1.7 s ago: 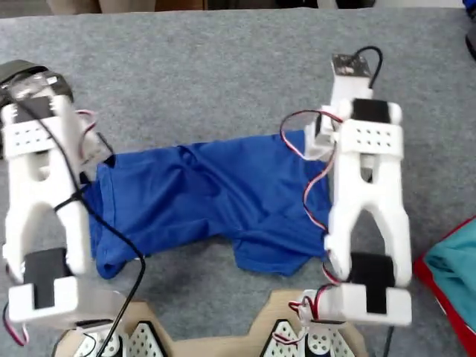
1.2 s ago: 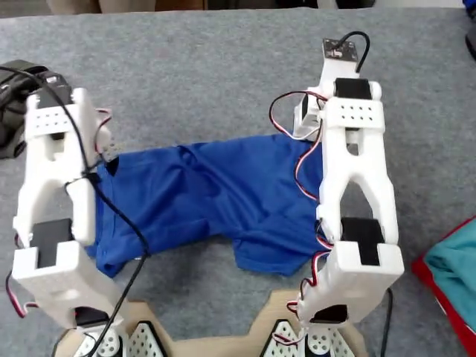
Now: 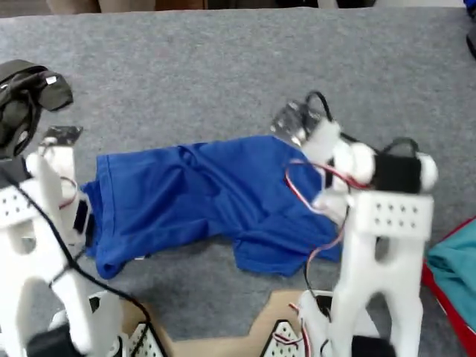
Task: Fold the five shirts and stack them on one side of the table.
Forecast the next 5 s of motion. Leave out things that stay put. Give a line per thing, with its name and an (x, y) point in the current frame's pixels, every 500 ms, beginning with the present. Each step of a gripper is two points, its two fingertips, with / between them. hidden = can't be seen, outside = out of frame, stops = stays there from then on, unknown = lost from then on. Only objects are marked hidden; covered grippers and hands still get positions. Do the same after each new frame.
left gripper: (73, 249)/(89, 242) (82, 254)/(102, 247) (91, 259)/(115, 252) (99, 264)/(125, 256) (101, 261)/(119, 256) (96, 244)/(104, 242) (90, 230)/(96, 227) stops
right gripper: (338, 223)/(356, 208) (341, 222)/(358, 207) (344, 222)/(361, 207) (347, 221)/(363, 206) (347, 221)/(363, 206) (346, 221)/(362, 206) (314, 234)/(331, 220) (292, 247)/(311, 235) (294, 253)/(317, 242) (304, 258)/(328, 251) (315, 263)/(341, 261)

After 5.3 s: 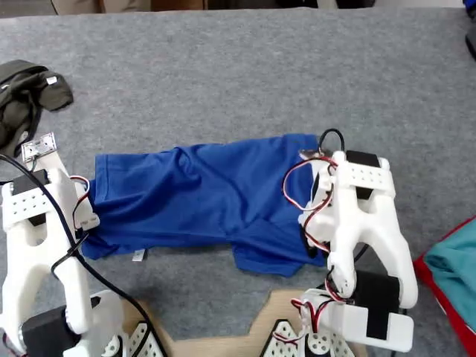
blue T-shirt: (212, 199) (212, 199) (212, 199) (211, 197) (210, 187) (223, 178) (225, 177) (227, 175) (228, 175) (226, 175) (219, 172)
left gripper: (88, 229)/(94, 226) (88, 228)/(94, 225) (88, 226)/(94, 223) (87, 222)/(93, 219) (74, 194)/(80, 191) (31, 123)/(37, 120) (77, 142)/(91, 143) (122, 161)/(144, 166) (152, 175)/(178, 184) (161, 174)/(169, 176) (154, 123)/(161, 123)
right gripper: (312, 257)/(339, 257) (310, 255)/(337, 256) (308, 256)/(330, 257) (314, 243)/(323, 243) (340, 171)/(348, 172) (369, 95)/(376, 97) (363, 99)/(371, 100) (358, 102)/(365, 104) (353, 106)/(361, 107) stops

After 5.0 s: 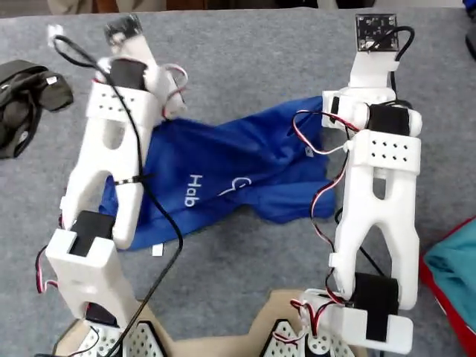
blue T-shirt: (219, 172) (214, 170) (209, 168) stops
left gripper: (154, 123)/(161, 123) (146, 110)/(153, 110) (138, 98)/(145, 97) (134, 91)/(140, 90) (135, 93)/(142, 91) (137, 96)/(144, 94) stops
right gripper: (353, 105)/(361, 106) (344, 124)/(354, 126) (335, 143)/(348, 145) (327, 162)/(343, 164) (320, 179)/(340, 183) (318, 186)/(336, 190) (319, 187)/(335, 191) (318, 186)/(337, 189) (318, 185)/(336, 188) (322, 181)/(332, 184) (317, 183)/(335, 186)

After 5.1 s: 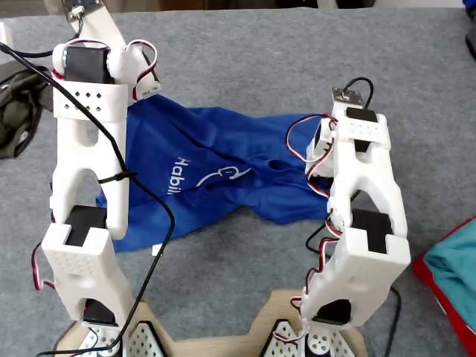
blue T-shirt: (207, 169) (207, 169) (207, 169) (207, 169) (207, 169) (214, 161) (225, 148) (231, 139) (216, 152) (196, 158) (170, 168)
left gripper: (138, 97)/(144, 95) (138, 97)/(144, 95) (138, 97)/(144, 95) (138, 97)/(144, 95) (138, 97)/(144, 95) (125, 83)/(132, 81) (103, 61)/(112, 59) (79, 44)/(87, 41) (40, 50)/(49, 47) (22, 54)/(30, 51) (32, 70)/(39, 66)
right gripper: (315, 184)/(335, 187) (314, 179)/(335, 182) (310, 177)/(332, 179) (311, 177)/(329, 178) (316, 174)/(326, 174) (345, 140)/(353, 140) (391, 87)/(399, 87) (423, 40)/(432, 39) (406, 19)/(415, 18) (361, 7)/(370, 6) (321, 17)/(337, 17)

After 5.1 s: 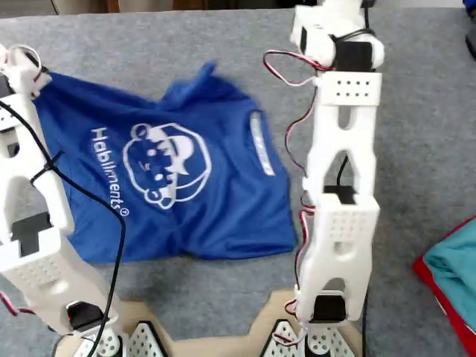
blue T-shirt: (166, 171) (165, 170) (167, 171) (168, 172) (172, 175) (175, 181) (176, 184) (177, 187) stops
left gripper: (31, 74)/(38, 71) (40, 70)/(48, 68) (58, 94)/(66, 92) (75, 119)/(83, 117) (80, 133)/(87, 131) (75, 144)/(82, 141) (75, 149)/(81, 147) (76, 152)/(83, 150) stops
right gripper: (318, 19)/(337, 19) (281, 26)/(312, 24) (257, 75)/(283, 74) (234, 124)/(254, 124) (241, 151)/(252, 151) (256, 169)/(264, 168) (259, 157)/(267, 156) (260, 138)/(267, 137) (260, 118)/(268, 118) (264, 113)/(271, 113) (271, 101)/(278, 102)

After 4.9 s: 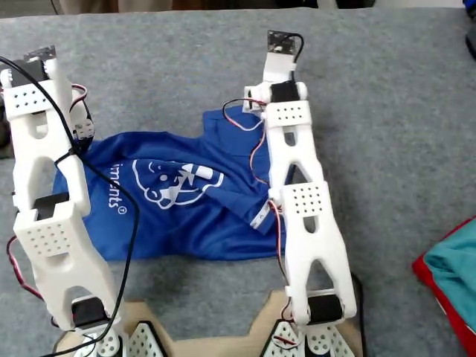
blue T-shirt: (179, 189) (186, 177) (193, 140) (234, 130) (251, 180) (254, 206) (241, 125) (218, 124) (202, 114) (202, 122) (205, 133)
left gripper: (77, 157)/(84, 155) (74, 148)/(81, 146) (48, 64)/(56, 61) (7, 82)/(10, 78) outside outside outside (0, 54)/(0, 48) (26, 49)/(32, 45) (55, 73)/(63, 70) (79, 98)/(86, 95)
right gripper: (267, 112)/(274, 112) (286, 60)/(293, 60) (337, 10)/(346, 10) (436, 7)/(447, 6) (469, 71)/(475, 70) (475, 104)/(475, 104) (475, 0)/(475, 0) (462, 0)/(468, 0) (357, 0)/(366, 0) (322, 13)/(330, 14) (310, 27)/(318, 28)

